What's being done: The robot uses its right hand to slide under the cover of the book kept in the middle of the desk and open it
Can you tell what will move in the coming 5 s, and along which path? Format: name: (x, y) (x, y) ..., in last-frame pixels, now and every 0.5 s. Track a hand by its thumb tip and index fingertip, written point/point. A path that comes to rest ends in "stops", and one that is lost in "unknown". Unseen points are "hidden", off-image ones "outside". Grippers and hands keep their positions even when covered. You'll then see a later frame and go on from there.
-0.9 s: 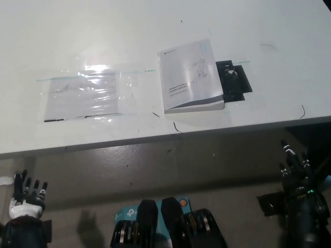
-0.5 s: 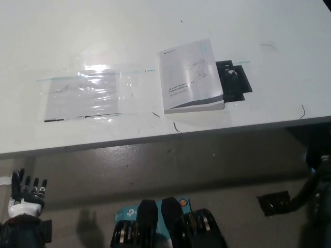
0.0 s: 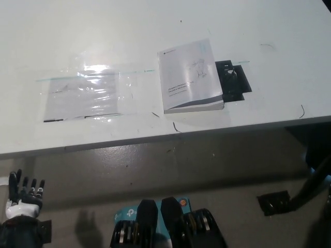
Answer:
white paperback book: (190, 77) (190, 77) (190, 77) (190, 77) (190, 77) (190, 77) (190, 77) (190, 77) (190, 76) (187, 74) (181, 74)
left robot hand: (12, 173)/(20, 170) (10, 176)/(18, 173) (11, 179)/(18, 176) (11, 180)/(18, 178) (11, 180)/(19, 178) (11, 181)/(19, 178) (12, 181)/(19, 178) (12, 181)/(20, 178) (12, 181)/(20, 179) (13, 184)/(21, 181) (13, 186)/(21, 183)
right robot hand: outside outside outside (318, 44)/(325, 49) (267, 52)/(293, 54) (243, 59)/(266, 61) (228, 63)/(250, 61) (216, 66)/(236, 63) (203, 67)/(223, 65) (177, 63)/(199, 55) (145, 59)/(171, 40)

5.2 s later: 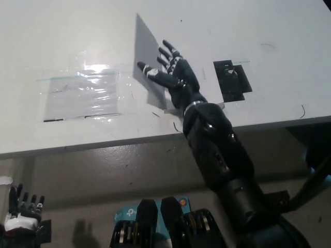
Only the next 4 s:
white paperback book: (178, 73) (165, 80) (164, 82) (165, 75) stops
left robot hand: (13, 187)/(21, 184) (14, 187)/(21, 184) (14, 188)/(21, 185) (14, 188)/(21, 185) (13, 191)/(20, 189) (12, 194)/(19, 192) (11, 200)/(18, 197) (10, 207)/(18, 205) (10, 210)/(18, 208)
right robot hand: (139, 64)/(164, 41) (124, 98)/(147, 71) (116, 111)/(134, 78) (127, 80)/(149, 51) (187, 33)/(212, 14) outside outside outside (318, 161)/(330, 172)

